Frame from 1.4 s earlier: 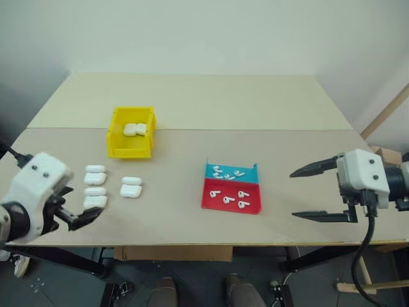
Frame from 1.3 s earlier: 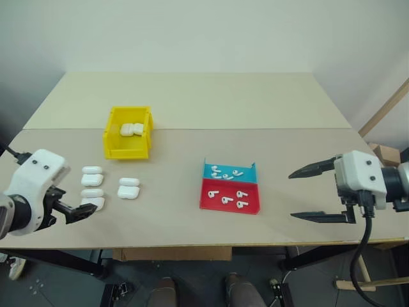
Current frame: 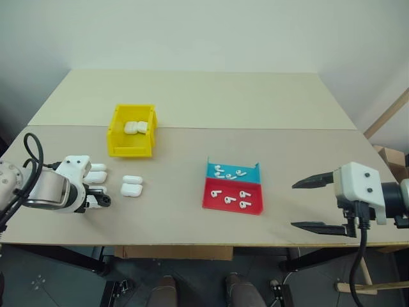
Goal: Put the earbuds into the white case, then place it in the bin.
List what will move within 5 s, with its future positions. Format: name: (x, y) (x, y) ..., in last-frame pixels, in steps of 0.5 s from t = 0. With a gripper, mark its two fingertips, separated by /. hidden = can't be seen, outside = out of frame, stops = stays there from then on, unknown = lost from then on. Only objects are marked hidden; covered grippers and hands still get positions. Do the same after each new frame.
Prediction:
white earbud charging case: (96, 197) (99, 196) (100, 195) (108, 189) (134, 165) (163, 169) (175, 190) (172, 194) (172, 198) stops
left gripper: (84, 196)/(109, 201) (88, 196)/(111, 201) (89, 195)/(115, 199) (97, 189)/(120, 194) (125, 162)/(149, 175) (156, 164)/(177, 183) (171, 180)/(187, 206) (167, 184)/(185, 210) (167, 187)/(185, 215) stops
right gripper: (292, 187)/(291, 223) (293, 186)/(290, 222) (293, 188)/(291, 223) (291, 186)/(289, 221) (281, 175)/(278, 210) (263, 180)/(262, 209) (249, 192)/(248, 208) (243, 196)/(243, 209) (243, 198)/(243, 209) stops

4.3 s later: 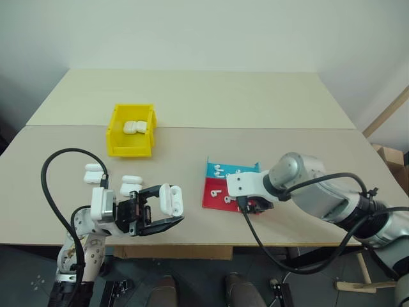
white earbud charging case: (171, 200) (172, 199) (172, 199) (173, 198) (175, 195) (178, 192) (195, 183) (199, 181) stops
white earbud: hidden hidden hidden hidden hidden (240, 155) (227, 140) (216, 149) (206, 160) (203, 166) (204, 170)
left gripper: (167, 189)/(185, 217) (168, 188)/(185, 217) (168, 188)/(185, 217) (169, 187)/(186, 216) (171, 184)/(189, 212) (173, 181)/(192, 209) (191, 172)/(207, 204) (195, 169)/(211, 202) stops
right gripper: (243, 199)/(243, 209) (243, 200)/(243, 208) (243, 201)/(243, 207) (242, 193)/(241, 199) (240, 172)/(238, 179) (238, 151)/(235, 160) (225, 133)/(220, 144) (214, 141)/(210, 153) (203, 152)/(199, 164) (201, 157)/(196, 171) (203, 153)/(196, 176)

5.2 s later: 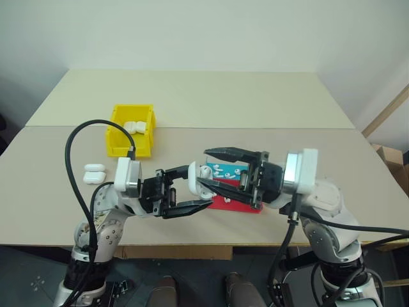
white earbud charging case: (201, 180) (190, 191) (156, 203) (163, 206) (166, 205) (168, 204) stops
white earbud: (204, 172) (195, 183) (160, 196) (166, 199) (169, 197) (171, 196) stops
left gripper: (197, 169)/(213, 201) (187, 179)/(201, 212) (153, 191)/(167, 221) (160, 194)/(175, 224) (163, 193)/(178, 222) (165, 192)/(180, 222) stops
right gripper: (204, 152)/(196, 178) (226, 146)/(222, 172) (238, 145)/(239, 162) (237, 157)/(240, 169) (233, 164)/(237, 174) (233, 166)/(237, 177) (233, 167)/(236, 176) stops

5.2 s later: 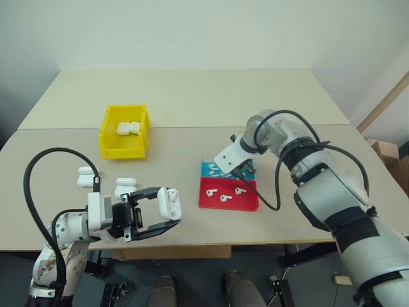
white earbud charging case: (169, 203) (185, 187) (203, 170) (211, 163) stops
white earbud: (173, 195) (189, 179) (207, 162) (215, 155) stops
white earbud: hidden hidden (241, 132) (230, 147) (217, 163) (215, 166) stops
left gripper: (166, 191)/(181, 220) (181, 176)/(197, 205) (199, 160)/(216, 190) (206, 154)/(224, 185) (207, 156)/(224, 186) (206, 156)/(223, 186) (207, 156)/(223, 187) (207, 157)/(224, 187) (207, 156)/(223, 186) stops
right gripper: (233, 168)/(236, 173) (236, 148)/(235, 156) (241, 131)/(235, 141) (232, 140)/(225, 151) (218, 156)/(213, 168) (216, 159)/(211, 172) (216, 161)/(211, 174) (217, 162)/(212, 176) (216, 162)/(212, 178) (233, 150)/(230, 166) (217, 129)/(216, 133)

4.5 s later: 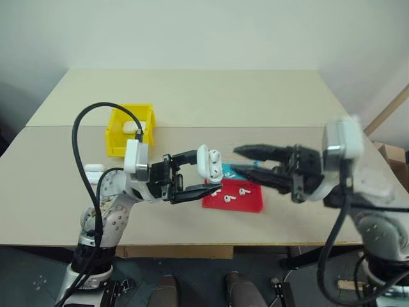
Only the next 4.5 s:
white earbud charging case: (210, 164) (210, 163) (211, 163) (213, 162) (213, 160) (201, 153) (151, 119) (126, 110) (134, 129) (135, 132)
left gripper: (205, 155)/(222, 185) (206, 153)/(221, 184) (207, 153)/(221, 183) (208, 153)/(221, 182) (209, 149)/(220, 180) (199, 142)/(208, 171) (144, 115)/(160, 129) (115, 110)/(137, 113) (129, 118)/(154, 122) (144, 111)/(169, 125)
right gripper: (233, 150)/(230, 166) (217, 129)/(216, 133) (199, 138)/(198, 142) (195, 144)/(193, 148) (215, 127)/(214, 130) (233, 117)/(232, 120) (243, 127)/(243, 130) (249, 136)/(249, 139) (252, 146)/(252, 148) (263, 166)/(263, 168)

